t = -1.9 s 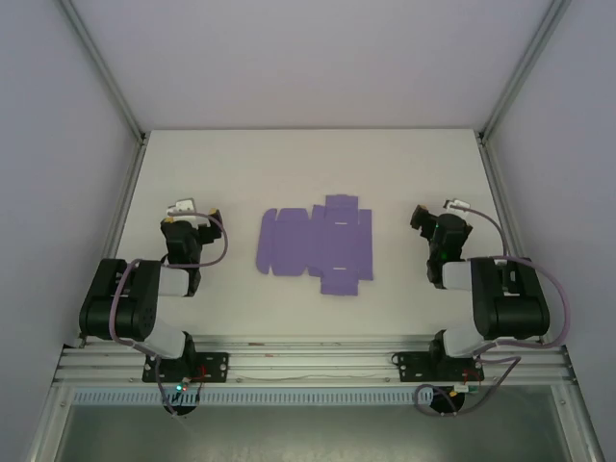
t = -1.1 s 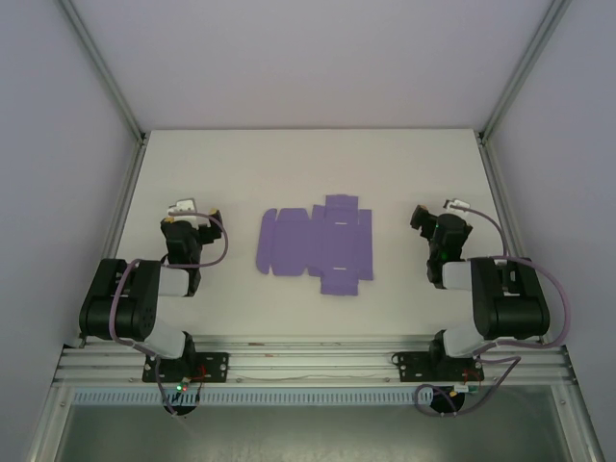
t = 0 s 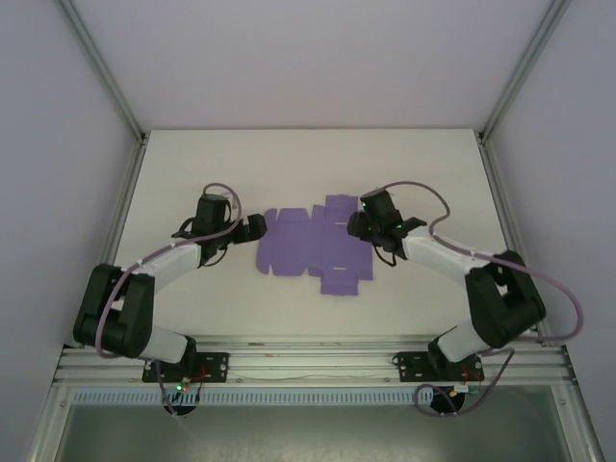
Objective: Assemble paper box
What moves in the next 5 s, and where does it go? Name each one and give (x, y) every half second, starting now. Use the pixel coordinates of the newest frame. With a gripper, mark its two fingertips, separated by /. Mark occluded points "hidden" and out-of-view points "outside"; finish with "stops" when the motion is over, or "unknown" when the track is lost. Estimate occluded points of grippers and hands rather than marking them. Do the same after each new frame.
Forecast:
purple paper box: (319, 244) (319, 242) (321, 239) (322, 232) (322, 229) (320, 228) (317, 223) (316, 227) (319, 239) stops
left gripper: (263, 218)/(266, 230) (272, 224)/(275, 232) (271, 224)/(273, 232) (272, 217)/(272, 223) (274, 215)/(273, 220) (273, 217)/(272, 222) (268, 211)/(268, 219) (279, 193)/(282, 201) (299, 177)/(300, 184) (305, 189)/(306, 196) (309, 196)/(309, 203)
right gripper: (348, 230)/(353, 218) (347, 237)/(350, 228) (348, 238)/(351, 230) (355, 234)/(358, 228) (360, 239)/(361, 234) (363, 244)/(363, 238) (356, 234)/(356, 228) (342, 224)/(341, 218) (334, 229)/(334, 222) stops

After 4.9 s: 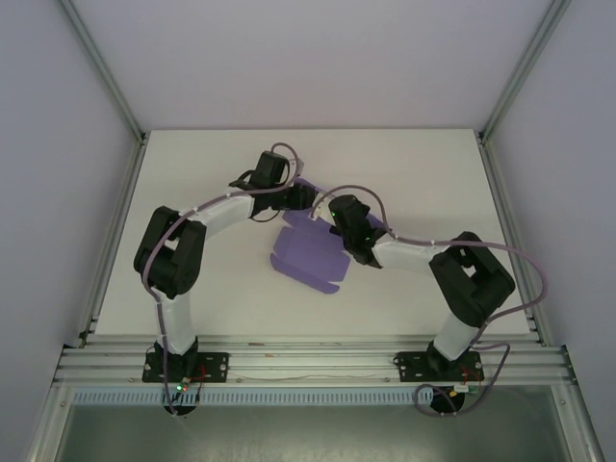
purple paper box: (322, 238) (322, 237) (319, 237) (318, 237) (329, 237) (330, 234) (332, 230) (333, 231) (332, 233) (331, 233) (324, 237)
left gripper: (316, 193)/(316, 200) (281, 207)/(281, 215) (294, 210)/(294, 218) (303, 212)/(303, 220) (300, 210)/(300, 218) (301, 211)/(301, 218) (302, 212)/(302, 218) (303, 220)/(302, 226) stops
right gripper: (333, 230)/(333, 223) (336, 233)/(336, 226) (334, 233)/(335, 227) (334, 234)/(335, 227) (339, 231)/(339, 223) (339, 220)/(341, 213) (339, 209)/(342, 203) (340, 206)/(343, 201) (338, 207)/(342, 201) (341, 209)/(346, 203) (332, 214)/(356, 190)

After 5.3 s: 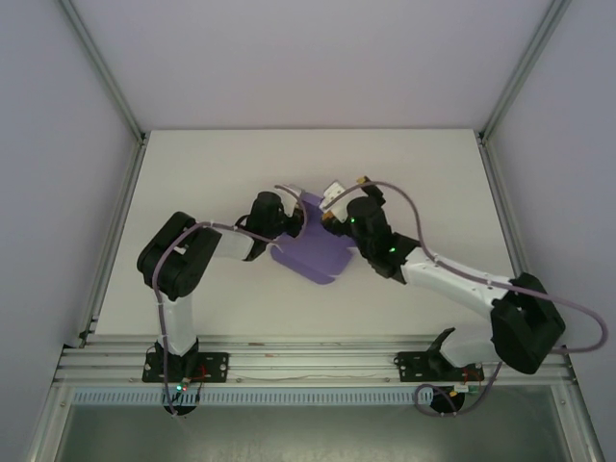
purple paper box: (319, 240) (325, 248) (329, 249) (326, 244) (320, 234) (317, 228) (317, 225) (315, 222) (315, 228) stops
left gripper: (303, 220)/(298, 227) (309, 229)/(304, 236) (312, 230)/(307, 237) (310, 224)/(307, 231) (301, 214)/(302, 220) (299, 208)/(302, 213) (308, 204)/(311, 210) (310, 203)/(314, 207) (302, 209)/(306, 213) (296, 214)/(299, 217) (296, 213)/(300, 217)
right gripper: (324, 218)/(363, 179) (325, 203)/(328, 196) (325, 210)/(327, 202) (329, 211)/(331, 203) (341, 217)/(342, 208) (353, 222)/(353, 213) (359, 225)/(358, 215) (353, 223)/(352, 214) (348, 221)/(347, 212) stops

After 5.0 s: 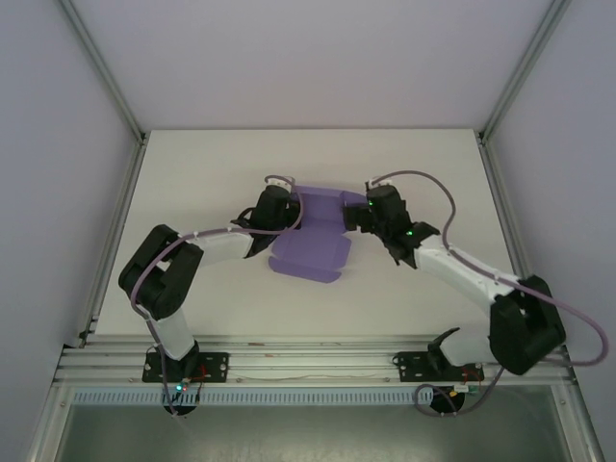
purple paper box: (316, 232) (317, 231) (315, 230) (317, 230) (317, 233) (317, 234) (315, 235) (313, 235) (319, 231) (331, 227) (335, 229)
left gripper: (296, 213)/(300, 217) (295, 213)/(299, 217) (296, 212)/(300, 216) (296, 212)/(300, 216) (297, 213)/(301, 217) (296, 215)/(300, 218) (296, 215)/(300, 218) (296, 215)/(300, 219) (296, 216)/(300, 219) (304, 216)/(308, 219) (308, 218)/(312, 220)
right gripper: (345, 220)/(345, 211) (352, 237)/(352, 227) (335, 221)/(335, 212) (377, 216)/(379, 206) (369, 234)/(370, 226) (384, 223)/(385, 215) (367, 227)/(367, 220) (344, 227)/(342, 220) (336, 215)/(335, 207) (331, 206)/(329, 198) (340, 214)/(337, 206)

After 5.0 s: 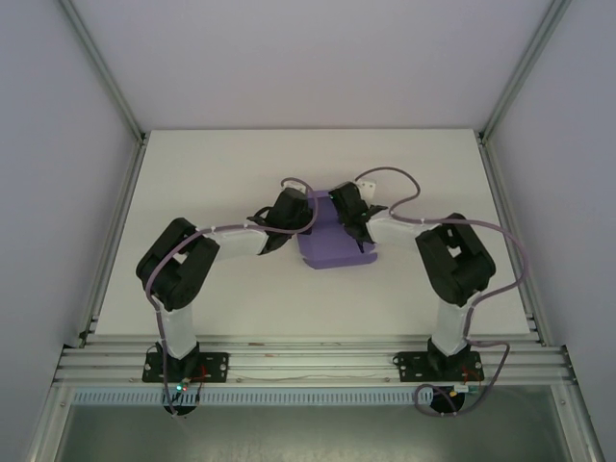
purple paper box: (335, 229) (332, 228) (331, 228) (332, 227) (329, 230) (323, 243) (306, 268) (299, 265) (303, 264) stops
left gripper: (308, 218)/(312, 220) (305, 217)/(309, 219) (305, 216)/(309, 219) (307, 214)/(311, 217) (307, 214)/(311, 217) (305, 221)/(309, 223) (291, 244)/(295, 246) (277, 249)/(281, 252) (288, 247)/(293, 251) (315, 245)/(325, 239) (279, 211)/(285, 216)
right gripper: (340, 214)/(337, 206) (344, 215)/(344, 207) (342, 215)/(342, 207) (335, 212)/(334, 204) (327, 213)/(327, 205) (355, 204)/(358, 193) (371, 228)/(374, 217) (373, 231)/(377, 219) (375, 232)/(379, 220) (368, 235)/(370, 224) (332, 238)/(337, 236)

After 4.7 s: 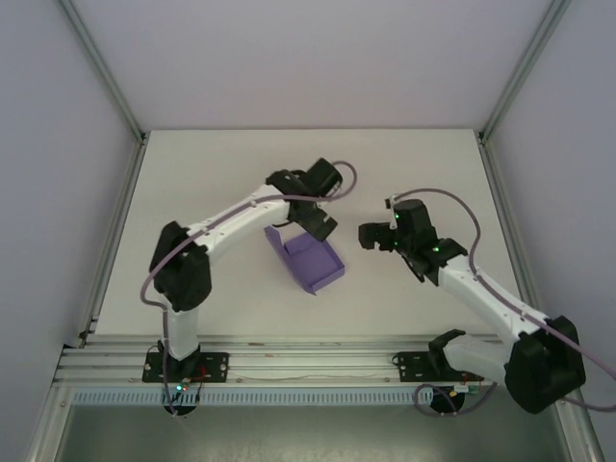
purple paper box: (305, 260) (305, 260) (305, 260) (294, 238) (320, 222) (332, 215) (334, 217) (330, 206) (321, 185) stops
left gripper: (319, 237)/(330, 229) (253, 194)/(255, 207) (248, 207)/(250, 219) (246, 205)/(248, 218) (255, 204)/(257, 217) (260, 204)/(263, 217) (263, 207)/(266, 219) (272, 203)/(274, 214) (285, 193)/(286, 203) stops
right gripper: (360, 241)/(360, 230) (314, 236)/(322, 240) (306, 240)/(315, 242) (321, 238)/(328, 243) (342, 244)/(349, 245) (353, 242)/(360, 242) (354, 242)/(362, 242) (346, 229)/(351, 226) (333, 206)/(333, 197) (332, 209)/(332, 200) (330, 211)/(331, 203)

